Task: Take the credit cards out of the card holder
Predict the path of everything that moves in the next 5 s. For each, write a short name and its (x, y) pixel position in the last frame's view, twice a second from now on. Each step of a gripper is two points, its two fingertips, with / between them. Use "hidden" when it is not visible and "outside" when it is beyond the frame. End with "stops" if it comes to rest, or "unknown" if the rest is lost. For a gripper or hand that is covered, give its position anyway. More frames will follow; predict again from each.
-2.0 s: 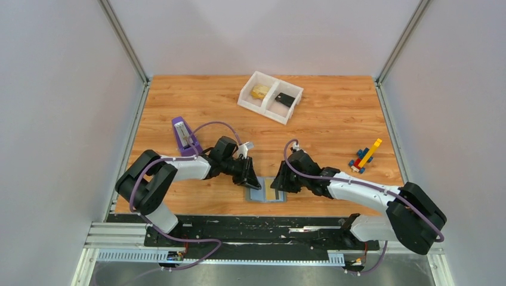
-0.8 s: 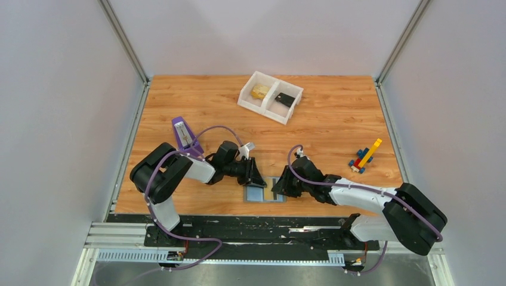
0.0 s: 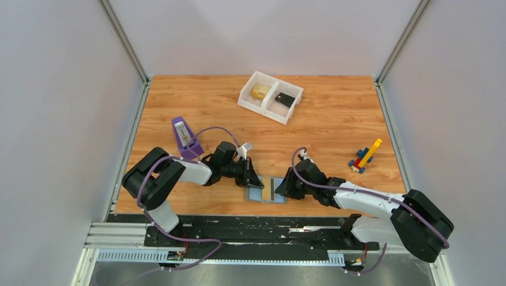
gold credit card: (268, 189) (266, 184) (265, 178) (264, 172) (264, 169) (264, 169) (263, 172) (263, 176) (263, 180) (263, 182) (266, 166)
robot's left gripper: (264, 186)/(264, 186) (258, 180)/(258, 180) (258, 176)/(258, 176) (261, 166)/(261, 166) (261, 167)/(261, 167) (255, 163)/(258, 159) (249, 159)/(253, 159) (257, 157)/(258, 166) (261, 163)/(261, 174) (266, 176)/(266, 176) (269, 159)/(269, 159)
robot's right gripper: (276, 191)/(281, 192) (280, 185)/(285, 187) (275, 170)/(284, 165) (271, 184)/(277, 170) (268, 181)/(270, 175) (270, 169)/(270, 168) (276, 174)/(277, 174) (274, 171)/(275, 170) (271, 181)/(271, 181) (271, 183)/(272, 181) (269, 176)/(280, 166)

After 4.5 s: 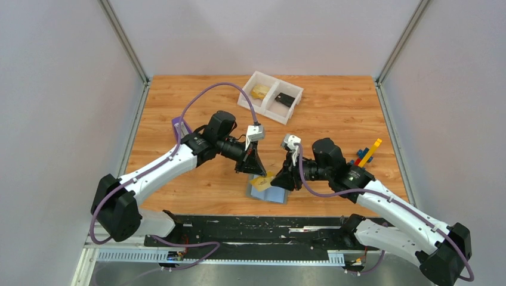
gold credit card: (263, 182) (266, 164) (269, 147) (270, 147) (270, 156) (270, 169) (267, 162) (261, 137) (254, 113) (252, 97) (257, 93)
robot's left gripper: (266, 175)/(266, 175) (269, 156)/(269, 156) (262, 140)/(262, 140) (260, 139)/(260, 139) (260, 148)/(264, 151) (260, 159)/(263, 164) (261, 171)/(261, 171) (258, 163)/(258, 163) (249, 115)/(249, 115) (245, 91)/(245, 91) (250, 91)/(250, 91)
robot's right gripper: (271, 184)/(272, 180) (269, 175)/(280, 166) (265, 160)/(275, 158) (268, 160)/(268, 160) (276, 172)/(276, 171) (277, 189)/(277, 188) (277, 190)/(277, 189) (278, 185)/(279, 182) (285, 168)/(294, 153) (282, 158)/(295, 151) (277, 149)/(291, 144)

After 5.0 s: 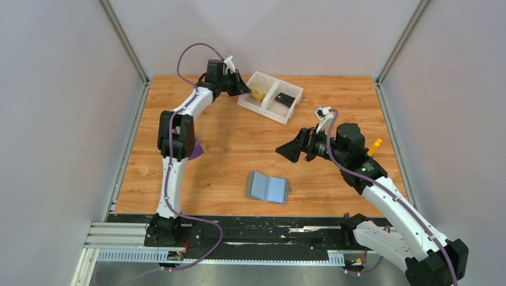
robot's left gripper: (250, 91)/(250, 91) (254, 86)/(254, 86) (255, 85)/(258, 84) (256, 85)/(259, 84) (257, 107)/(260, 106) (252, 159)/(257, 159) (249, 177)/(255, 177) (251, 179)/(256, 180) (249, 181)/(255, 182) (250, 182)/(257, 183) (256, 186)/(257, 187)
robot's right gripper: (277, 149)/(291, 144) (275, 145)/(289, 141) (275, 141)/(290, 137) (278, 141)/(295, 139) (280, 164)/(293, 168) (276, 187)/(289, 192) (272, 189)/(286, 194) stops

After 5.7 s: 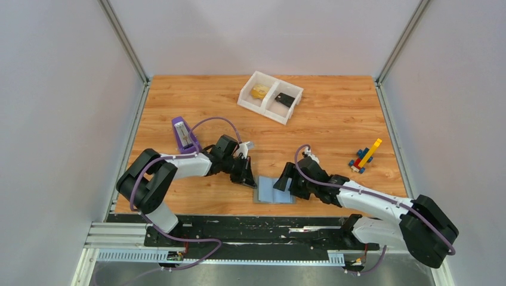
robot's right gripper: (274, 186)/(290, 192) (268, 187)/(280, 191) (258, 186)/(269, 189) (262, 187)/(275, 190) (273, 187)/(287, 191) (276, 191)/(291, 195) (275, 191)/(290, 194) (266, 189)/(279, 191) (274, 188)/(289, 192) (277, 190)/(290, 193) (271, 191)/(278, 192)

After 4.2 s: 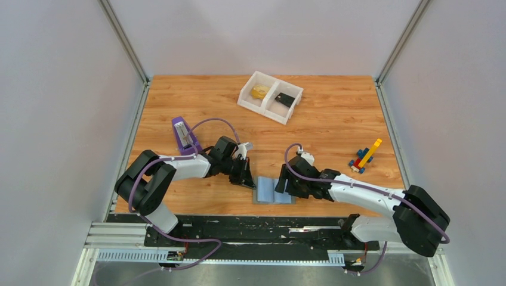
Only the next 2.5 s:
robot's left gripper: (256, 187)/(256, 187) (255, 188)/(255, 188) (256, 187)/(256, 187) (257, 181)/(257, 181) (249, 163)/(258, 165) (231, 138)/(247, 148)
robot's right gripper: (276, 189)/(291, 193) (275, 191)/(286, 193) (271, 191)/(277, 192) (277, 186)/(288, 188) (278, 170)/(299, 174) (313, 163)/(330, 167)

